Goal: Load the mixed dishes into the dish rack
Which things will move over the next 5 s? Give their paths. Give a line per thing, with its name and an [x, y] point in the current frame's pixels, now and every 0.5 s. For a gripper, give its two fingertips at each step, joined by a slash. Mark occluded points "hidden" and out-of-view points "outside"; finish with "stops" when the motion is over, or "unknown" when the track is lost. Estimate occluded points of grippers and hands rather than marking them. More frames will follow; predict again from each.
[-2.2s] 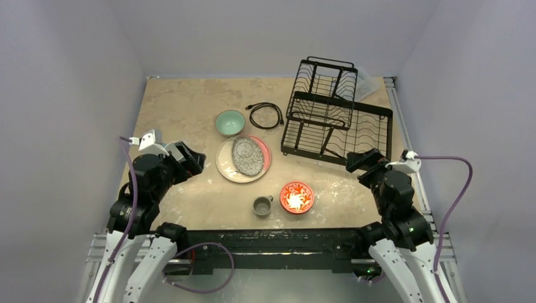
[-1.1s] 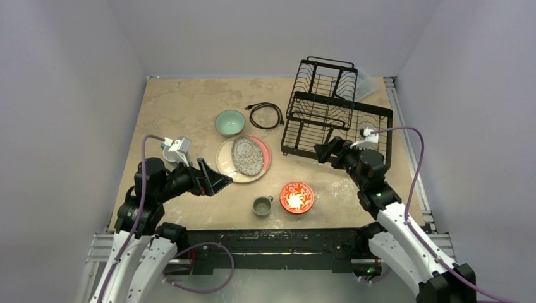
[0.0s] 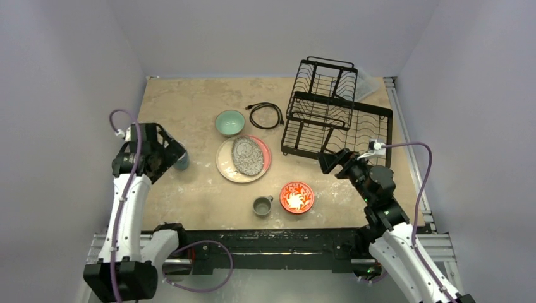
blue mug: [178, 156] [178, 156] [179, 156] [193, 151] [218, 140] [229, 143] [234, 151] [235, 151] [237, 153] [239, 156] [243, 154]
robot's left gripper: [162, 173]/[182, 153] [165, 174]/[177, 155] [173, 171]/[176, 166] [182, 159]/[183, 158] [202, 130]/[204, 130] [213, 138]/[214, 139] [221, 145]/[222, 146] [221, 144]/[223, 146] [224, 146]/[226, 147] [226, 148]/[227, 150] [225, 147]/[231, 155]
robot's right gripper: [317, 153]/[335, 155] [318, 159]/[337, 161] [319, 159]/[338, 162] [319, 161]/[339, 165] [310, 161]/[328, 164] [276, 175]/[291, 178] [242, 155]/[251, 166] [243, 154]/[250, 167] [240, 157]/[245, 167] [242, 165]/[244, 171] [243, 170]/[244, 172]

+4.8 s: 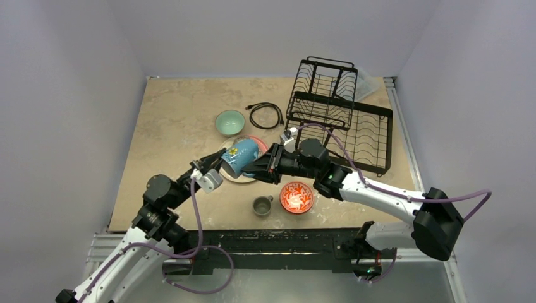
blue mug: [240, 157] [259, 142] [344, 97] [350, 104] [355, 111] [361, 119] [360, 120] [358, 121] stops
robot's left gripper: [227, 150]/[228, 151] [202, 133]/[226, 153] [180, 124]/[210, 135] [189, 126]/[217, 141] [190, 126]/[219, 141] [187, 126]/[217, 141] [188, 126]/[217, 141] [188, 126]/[217, 141] [188, 126]/[217, 141] [191, 126]/[219, 142] [193, 126]/[221, 142]
robot's right gripper: [243, 170]/[244, 172] [253, 158]/[255, 158] [332, 116]/[336, 116] [396, 123]/[400, 125] [369, 134]/[372, 135] [357, 131]/[360, 131] [358, 127]/[361, 127] [352, 133]/[357, 133] [348, 132]/[364, 133] [360, 121]/[379, 130] [357, 117]/[366, 130]

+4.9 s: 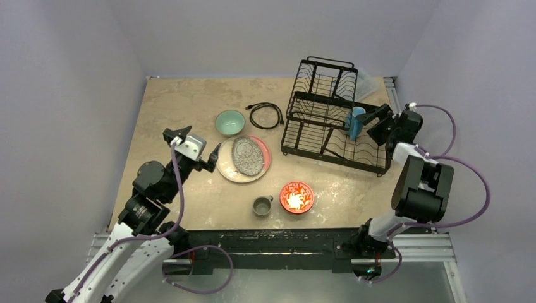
blue mug: [355, 122] [351, 120] [344, 118] [343, 115] [338, 111] [332, 109] [326, 107] [321, 105] stops
robot's left gripper: [192, 126]/[220, 142] [195, 127]/[222, 143] [196, 127]/[223, 144] [198, 127]/[224, 145] [200, 128]/[226, 145] [200, 128]/[226, 146] [200, 128]/[226, 145] [201, 128]/[227, 145] [204, 129]/[230, 144] [208, 129]/[234, 143] [211, 134]/[235, 146]
robot's right gripper: [358, 117]/[367, 131] [353, 114]/[360, 127] [343, 113]/[350, 124] [345, 106]/[353, 118] [338, 106]/[344, 117] [327, 105]/[333, 116] [323, 106]/[329, 118] [324, 98]/[329, 110] [348, 98]/[357, 111] [367, 109]/[384, 122] [301, 113]/[319, 110]

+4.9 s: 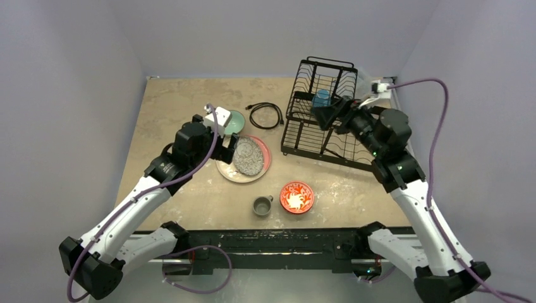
small grey mug: [262, 206] [262, 206] [262, 206] [262, 206] [246, 186] [240, 141] [244, 156] [250, 162] [255, 168] [255, 171] [257, 175]
robot's left gripper: [211, 133]/[235, 145] [221, 145]/[241, 154] [238, 198]/[252, 199] [245, 205]/[255, 206] [236, 184]/[238, 184] [226, 132]/[227, 133] [236, 149]/[237, 151] [246, 156]/[247, 157] [247, 159]/[248, 160] [250, 162]/[250, 164] [252, 166]/[252, 167]
robot's right gripper: [313, 107]/[332, 107] [277, 135]/[298, 127] [289, 136]/[312, 130] [294, 144]/[316, 138] [294, 147]/[316, 142] [276, 179]/[291, 175] [267, 180]/[268, 189] [262, 173]/[261, 185] [268, 172]/[265, 183] [264, 171]/[262, 179] [264, 179]/[264, 183]

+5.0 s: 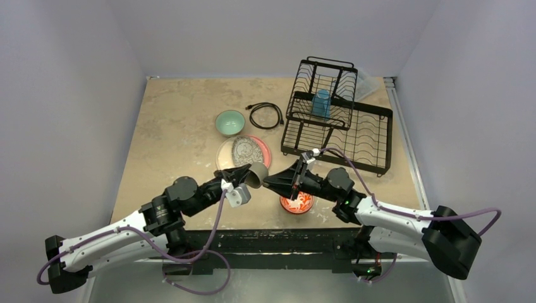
small grey mug: [257, 175] [256, 176] [277, 161] [345, 137] hidden hidden [363, 128] [361, 129] [360, 131] [358, 134] [355, 135]
robot's left gripper: [252, 166]/[252, 167] [253, 161]/[259, 175] [216, 132]/[241, 151] [201, 129]/[230, 144] [222, 134]/[247, 156] [230, 134]/[252, 157] [227, 133]/[251, 155] [228, 133]/[250, 156] stops
robot's right gripper: [264, 180]/[264, 183] [264, 182]/[264, 184] [277, 175]/[277, 176] [339, 144]/[341, 144] [379, 138]/[383, 139] [368, 140]/[371, 140] [362, 136]/[364, 136] [358, 132]/[360, 132] [356, 137]/[359, 137] [353, 134]/[368, 134] [362, 126]/[376, 136]

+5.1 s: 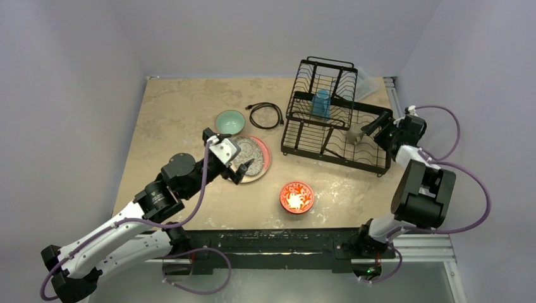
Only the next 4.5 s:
small grey mug: [355, 135] [354, 135] [345, 135] [332, 134] [321, 134] [314, 134] stops
robot's left gripper: [231, 135]/[253, 158] [233, 135]/[254, 159] [235, 136]/[256, 160] [236, 137]/[257, 161] [237, 138]/[257, 161] [237, 138]/[257, 161] [237, 138]/[258, 161] [261, 152]/[277, 170] [275, 180]/[286, 198] [277, 186]/[286, 200]
robot's right gripper: [362, 128]/[374, 139] [359, 132]/[366, 140] [350, 129]/[354, 134] [334, 127]/[338, 132] [319, 127]/[323, 132] [320, 126]/[326, 132] [370, 122]/[381, 130] [353, 111]/[366, 115] [349, 113]/[362, 117] [349, 114]/[362, 118]

